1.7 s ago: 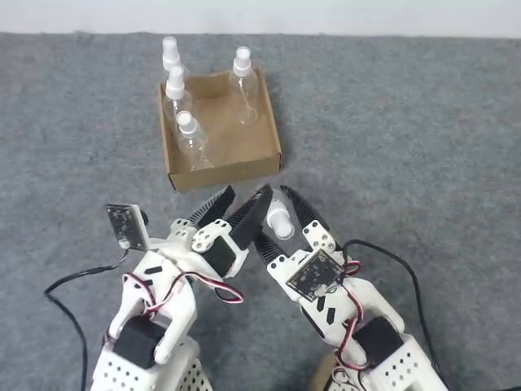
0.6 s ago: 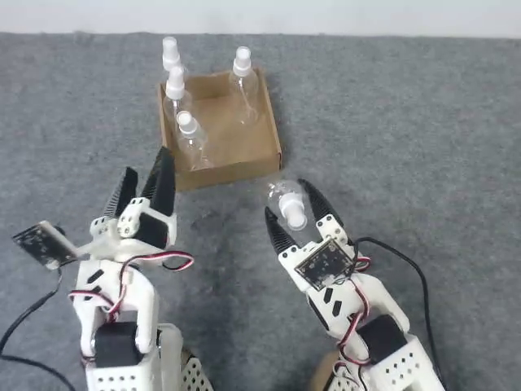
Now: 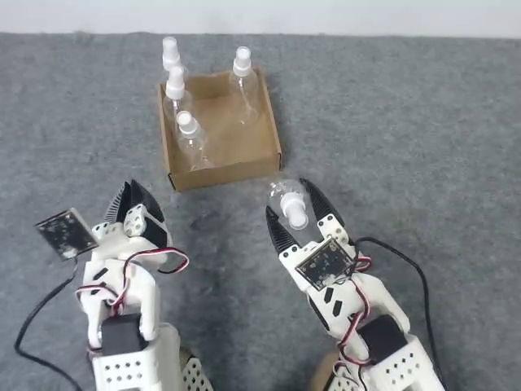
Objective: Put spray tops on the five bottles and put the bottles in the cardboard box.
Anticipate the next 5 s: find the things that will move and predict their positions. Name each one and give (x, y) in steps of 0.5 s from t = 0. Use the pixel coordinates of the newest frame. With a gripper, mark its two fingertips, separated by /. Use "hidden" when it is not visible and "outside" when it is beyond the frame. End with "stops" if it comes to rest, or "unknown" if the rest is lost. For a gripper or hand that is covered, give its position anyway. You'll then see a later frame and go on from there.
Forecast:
clear spray bottle: (289, 203) (288, 204) (287, 206) (287, 207) (287, 207) (287, 207) (293, 203) (304, 195) (296, 182) (284, 169) (276, 156)
left gripper: (126, 182)/(133, 179) (137, 195)/(144, 192) (148, 207)/(154, 206) (156, 221)/(162, 219) (159, 235)/(165, 234) (160, 244)/(167, 243) stops
right gripper: (267, 206)/(300, 178) (265, 208)/(299, 181) (264, 210)/(297, 184) (263, 212)/(296, 186) (263, 212)/(296, 186) (263, 211)/(296, 185) (269, 208)/(303, 182) (278, 199)/(316, 174) (273, 189)/(310, 163) (265, 177)/(300, 152) (258, 162)/(292, 141)

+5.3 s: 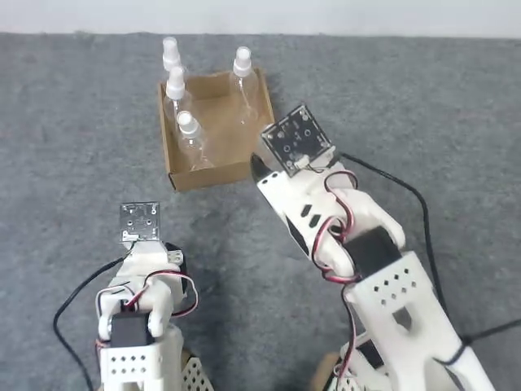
clear spray bottle: (270, 147) (265, 139) (259, 130) (255, 118) (254, 112) (252, 107) (249, 111) (249, 117) (252, 119) (253, 122) (254, 125)
right gripper: (252, 153)/(287, 133) (248, 147)/(281, 128) (243, 141)/(275, 122) (238, 130)/(270, 112) (237, 123)/(269, 106) (236, 116)/(267, 101) (233, 117)/(263, 102) (233, 122)/(263, 108) (234, 122)/(265, 110) (236, 126)/(267, 114) (238, 129)/(268, 116)

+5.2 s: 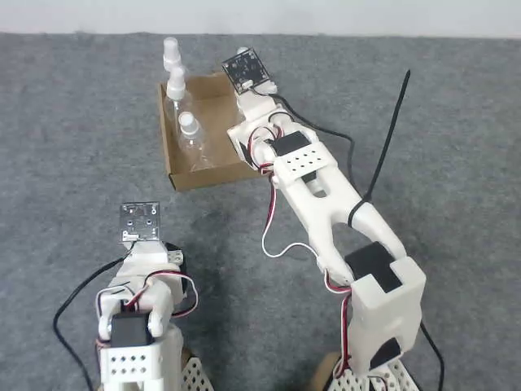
right gripper: (238, 129)/(268, 116) (238, 129)/(268, 116) (238, 129)/(268, 116) (239, 133)/(269, 121) (239, 138)/(271, 123) (239, 143)/(274, 125) (242, 149)/(276, 131) (246, 155)/(280, 137) (252, 160)/(287, 142) (259, 169)/(295, 150) (268, 180)/(304, 160)

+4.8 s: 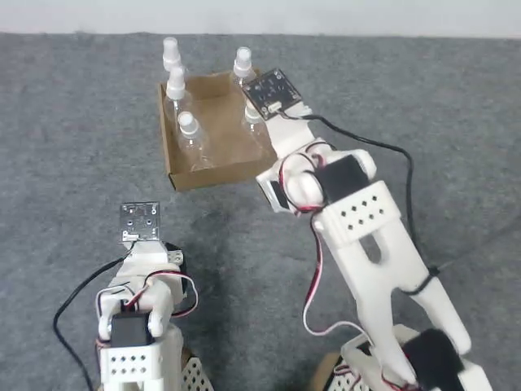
right gripper: (265, 177)/(300, 157) (272, 186)/(309, 165) (287, 205)/(323, 184) (300, 218)/(336, 197) (306, 224)/(342, 204) (321, 223)/(349, 209) (344, 218)/(360, 215) (342, 228)/(356, 225) (340, 237)/(352, 235) (359, 230)/(369, 231) (364, 227)/(374, 228)

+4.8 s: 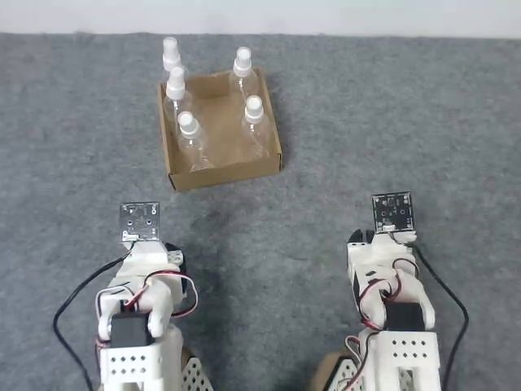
right gripper: (359, 230)/(370, 231) (371, 223)/(381, 224) (369, 230)/(379, 230) (364, 261)/(374, 261) (363, 266)/(373, 266) stops

